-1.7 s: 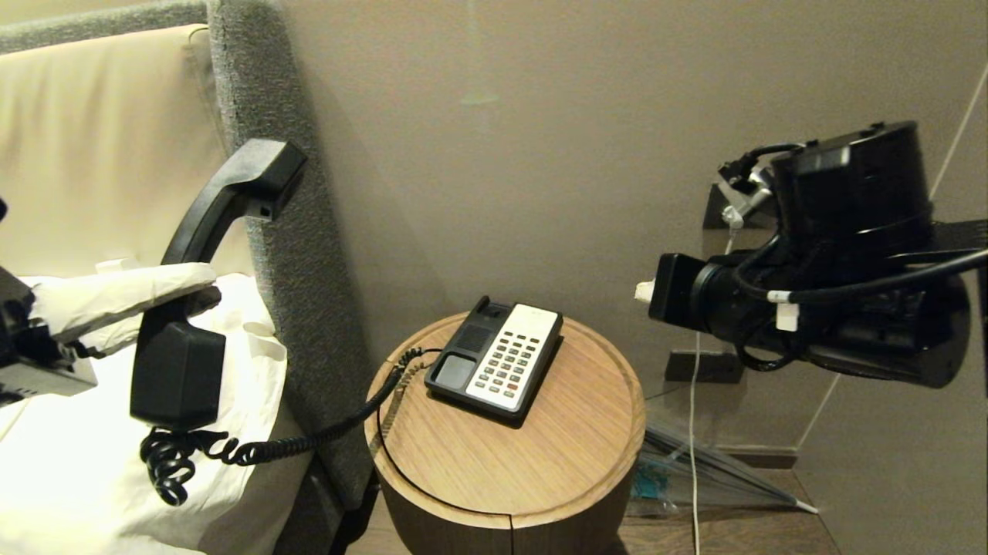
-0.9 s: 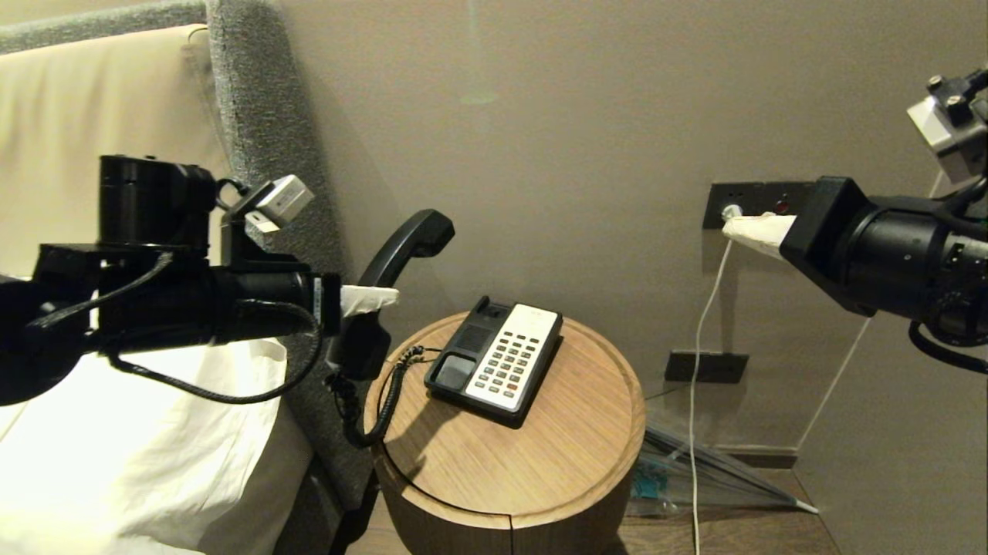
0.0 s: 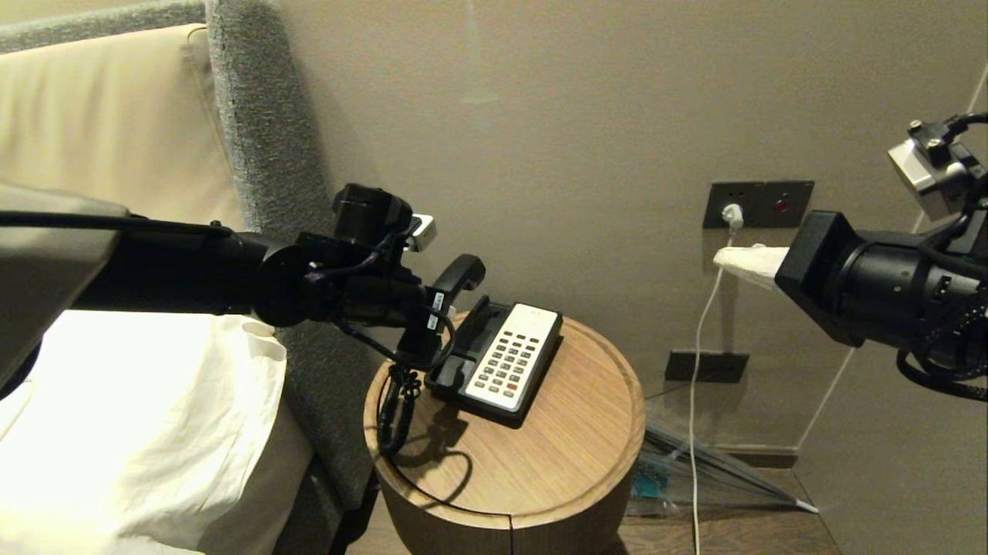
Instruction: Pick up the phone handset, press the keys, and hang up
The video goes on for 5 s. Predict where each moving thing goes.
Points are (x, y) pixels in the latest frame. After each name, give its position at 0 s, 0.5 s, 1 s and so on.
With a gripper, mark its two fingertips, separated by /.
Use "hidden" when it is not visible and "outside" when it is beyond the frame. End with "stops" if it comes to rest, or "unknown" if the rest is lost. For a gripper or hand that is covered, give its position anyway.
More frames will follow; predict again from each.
black telephone handset: (440, 313) (463, 326) (467, 333) (468, 336) stops
robot's left gripper: (424, 303)/(447, 309) (448, 311)/(470, 318) (452, 317)/(474, 324) (455, 319)/(477, 326) (456, 320)/(478, 326) (457, 323)/(478, 330) (458, 329)/(479, 335) (459, 331)/(482, 338) (451, 316)/(495, 327) (429, 267)/(489, 270) (341, 216)/(417, 178)
robot's right gripper: (718, 258)/(720, 259) (717, 261)/(718, 263) (716, 270)/(717, 271) (715, 275)/(716, 276) (712, 278)/(713, 279) (710, 282)/(712, 283) (708, 285)/(709, 286) (703, 289)/(704, 290) (697, 300)/(699, 301) (677, 318)/(678, 318) (668, 319)/(670, 319)

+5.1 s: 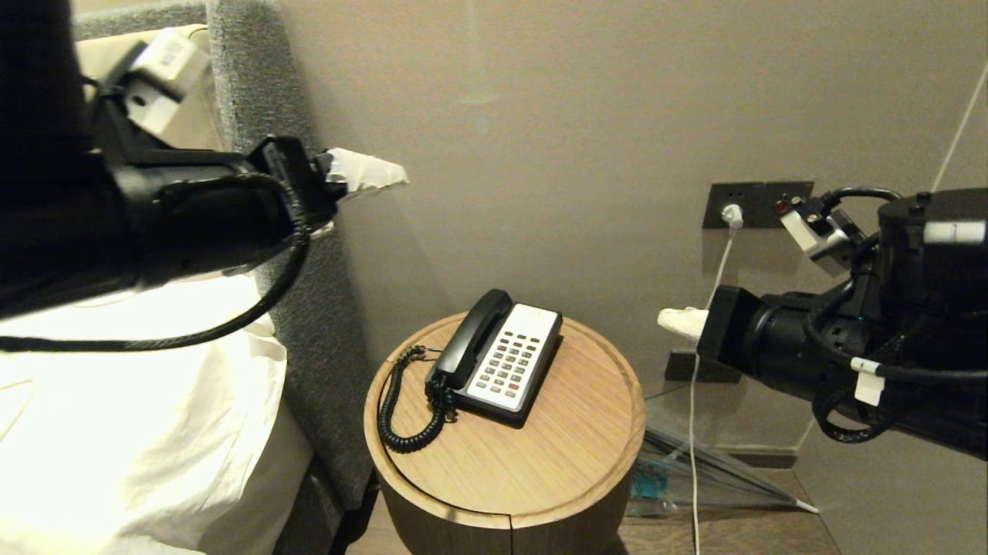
robot's left gripper: (322, 220)/(397, 175) (210, 307)/(232, 283) (166, 313)/(167, 311) (154, 324)/(155, 322) (158, 333)/(159, 331) (163, 342)/(164, 341) (166, 348)/(167, 346) (171, 355)/(172, 354) (175, 361)/(176, 359) stops
robot's right gripper: (665, 315)/(666, 316) (597, 290)/(599, 291) (544, 312)/(545, 312) (539, 345)/(541, 345) (523, 349)/(524, 349) (519, 362)/(520, 362) (519, 369)/(521, 368) (519, 373)/(521, 373) (518, 378)/(520, 378) stops

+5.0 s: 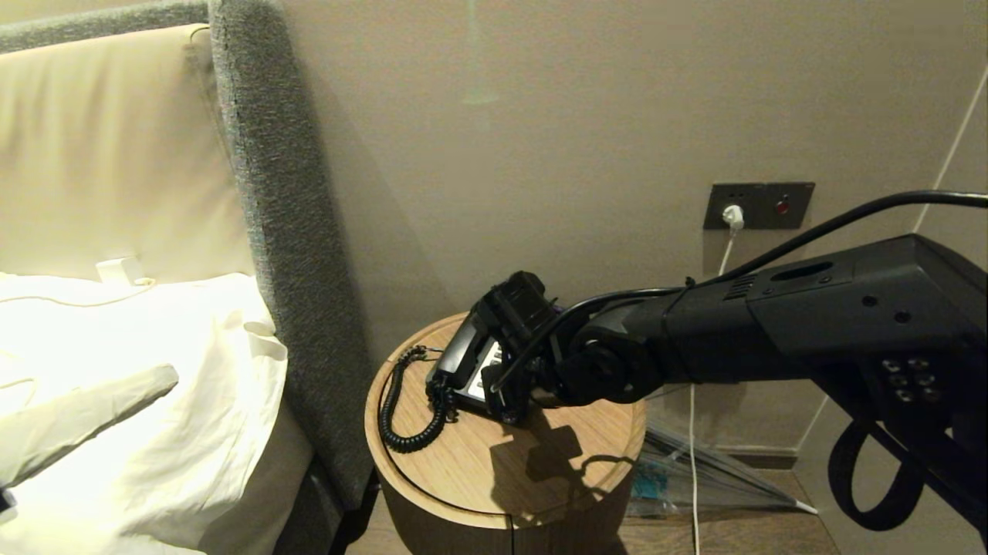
robot's left gripper: (177, 364)/(178, 362) (178, 365)/(179, 363) (181, 367)/(182, 366) (181, 367)/(182, 366) (182, 370)/(183, 368) (181, 375)/(182, 374) (183, 387)/(184, 385) (144, 407)/(146, 405) (11, 514)/(14, 511) outside outside
robot's right gripper: (517, 381)/(518, 381) (517, 383)/(519, 383) (517, 384)/(519, 384) (517, 385)/(518, 384) (517, 386)/(518, 386) (518, 372)/(519, 372) (523, 354)/(524, 354) (526, 336)/(527, 336) (525, 306)/(527, 306) (529, 292)/(531, 292) (549, 292)/(551, 292)

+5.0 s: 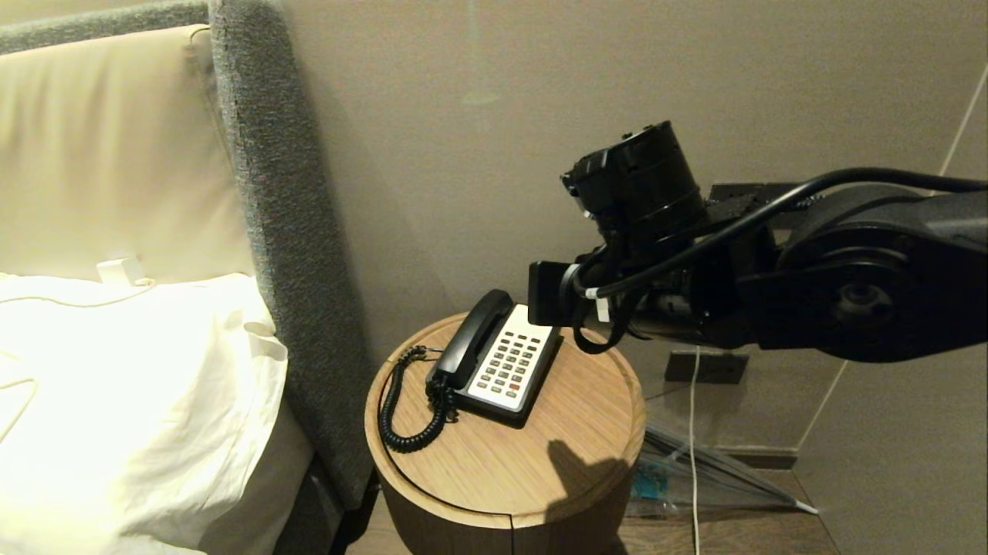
robot's right gripper: (549, 292)/(551, 292) (591, 288)/(593, 288) (728, 295)/(731, 295) outside outside outside stops

